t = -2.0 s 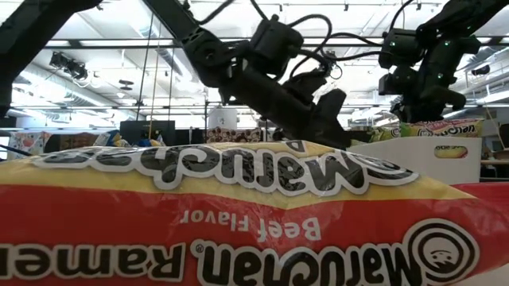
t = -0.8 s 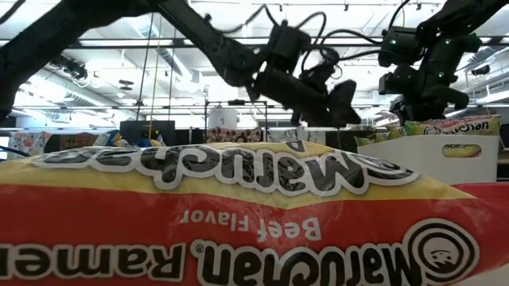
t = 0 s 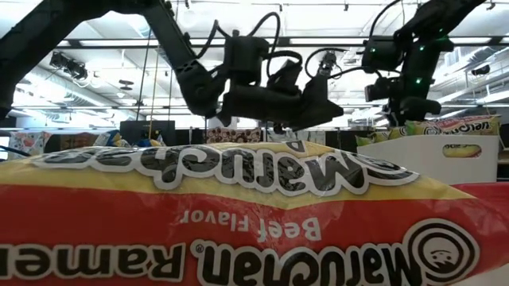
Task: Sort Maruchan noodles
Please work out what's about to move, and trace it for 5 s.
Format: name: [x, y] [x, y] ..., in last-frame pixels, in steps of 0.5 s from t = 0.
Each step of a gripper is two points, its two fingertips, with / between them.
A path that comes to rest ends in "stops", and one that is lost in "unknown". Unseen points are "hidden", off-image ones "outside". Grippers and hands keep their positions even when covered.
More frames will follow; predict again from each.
robot's left gripper: [335, 117]/[347, 110] [309, 93]/[318, 91] [251, 153]/[259, 154] [237, 170]/[234, 176] [237, 188]/[236, 192] [234, 173]/[234, 173] [261, 124]/[261, 126] [231, 182]/[231, 184] [203, 157]/[201, 156] [186, 189]/[183, 186] [189, 162]/[185, 159]
robot's right gripper: [395, 150]/[391, 148] [387, 141]/[387, 141] [385, 133]/[382, 133] [386, 103]/[377, 108] [346, 48]/[336, 59] [334, 53]/[326, 59] [333, 54]/[326, 61] [344, 94]/[332, 99] [326, 142]/[317, 145] [302, 158]/[306, 164] [289, 133]/[293, 150]

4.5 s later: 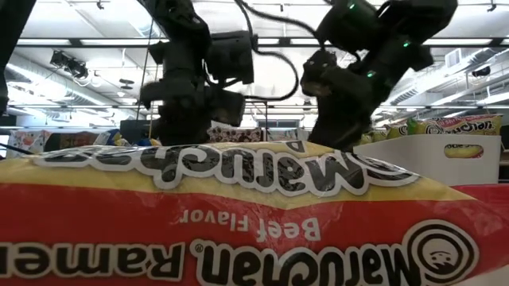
red beef ramen packet: hidden hidden hidden hidden hidden hidden [269, 151] [280, 129] [375, 56] hidden hidden
robot's left gripper: [186, 189]/[183, 186] [189, 162]/[185, 159] [140, 173]/[134, 172] [148, 159]/[143, 159] [147, 167]/[139, 166] [213, 197]/[212, 200] [223, 199]/[222, 202] [238, 187]/[239, 190] [228, 154]/[226, 154] [247, 139]/[248, 139] [272, 98]/[273, 91]
robot's right gripper: [302, 158]/[306, 164] [289, 133]/[293, 150] [273, 129]/[286, 147] [278, 123]/[287, 147] [279, 141]/[295, 163] [275, 149]/[291, 167] [264, 157]/[278, 179] [254, 125]/[258, 135] [332, 46]/[330, 57] outside outside

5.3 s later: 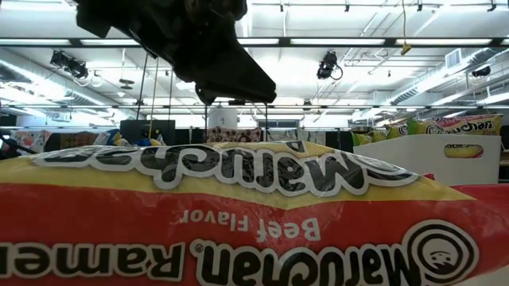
robot's left gripper: [274, 99]/[275, 93] [281, 86]/[281, 79] [298, 70]/[296, 63] [313, 94]/[314, 91] [308, 104]/[310, 103] [278, 149]/[279, 149] [278, 141]/[279, 140] [298, 102]/[298, 99] [298, 98]/[298, 95] [283, 50]/[281, 45] [254, 84]/[252, 79]
robot's right gripper: outside outside outside outside outside outside outside outside outside outside outside/[474, 81]

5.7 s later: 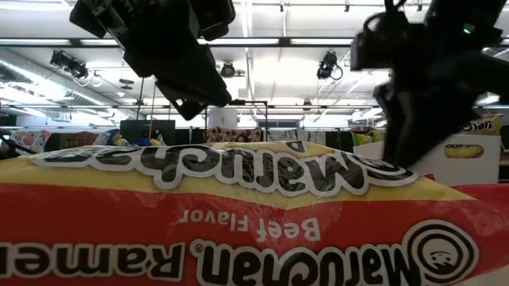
red beef ramen packet: [243, 222] [243, 222] [232, 222] [219, 221] [216, 219] stops
red beef ramen packet: [380, 195] [444, 191] [456, 192] [454, 193] [445, 140] [435, 73] hidden hidden hidden hidden hidden
robot's left gripper: [226, 103]/[222, 96] [197, 80]/[190, 71] [170, 69]/[160, 57] [82, 80]/[65, 68] [93, 68]/[75, 55] outside outside [216, 10]/[211, 6] [273, 30]/[270, 23] [293, 67]/[288, 51] [294, 79]/[295, 68]
robot's right gripper: [396, 171]/[385, 164] outside/[490, 108] [457, 112]/[443, 113] [507, 204]/[487, 178] [488, 192]/[484, 186] [437, 44]/[437, 44] outside outside outside outside outside

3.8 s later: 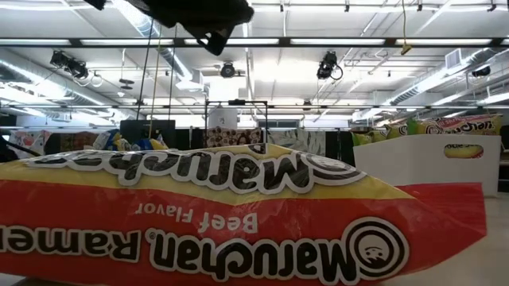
red beef ramen packet: [216, 217] [216, 217] [216, 217] [216, 217] [216, 217] [216, 217] [216, 217] [234, 221] [239, 222] [240, 220] [242, 215]
robot's left gripper: [249, 18]/[246, 14] [284, 87]/[281, 74] [294, 73]/[292, 59] [296, 88]/[295, 78] [304, 79]/[304, 68] [290, 63]/[277, 39] [183, 178]/[154, 181] [104, 204]/outside outside outside [25, 284]/outside
robot's right gripper: outside outside outside outside outside outside outside/[480, 107] [361, 201]/[378, 199] [336, 40]/[362, 68] [312, 64]/[364, 120] [262, 157]/[347, 220]

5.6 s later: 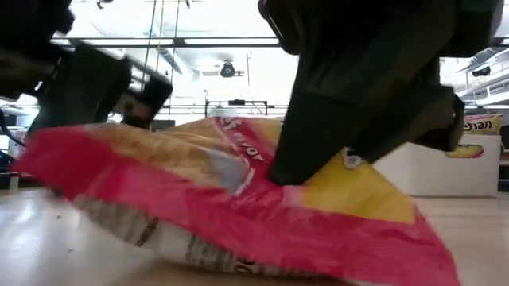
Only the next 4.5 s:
red beef ramen packet: [243, 203] [338, 109] [428, 28] [485, 6] hidden hidden hidden hidden hidden hidden
robot's left gripper: [76, 196]/outside outside [132, 18]/outside [243, 55]/[228, 29] [319, 17]/outside [356, 41]/[368, 22] [343, 55]/[356, 38] [391, 60]/[408, 33] [410, 111]/[431, 94] [382, 105]/[396, 89]
robot's right gripper: [292, 189]/[308, 202] [401, 62]/[401, 63] [507, 4]/[506, 5] outside outside outside outside outside outside outside

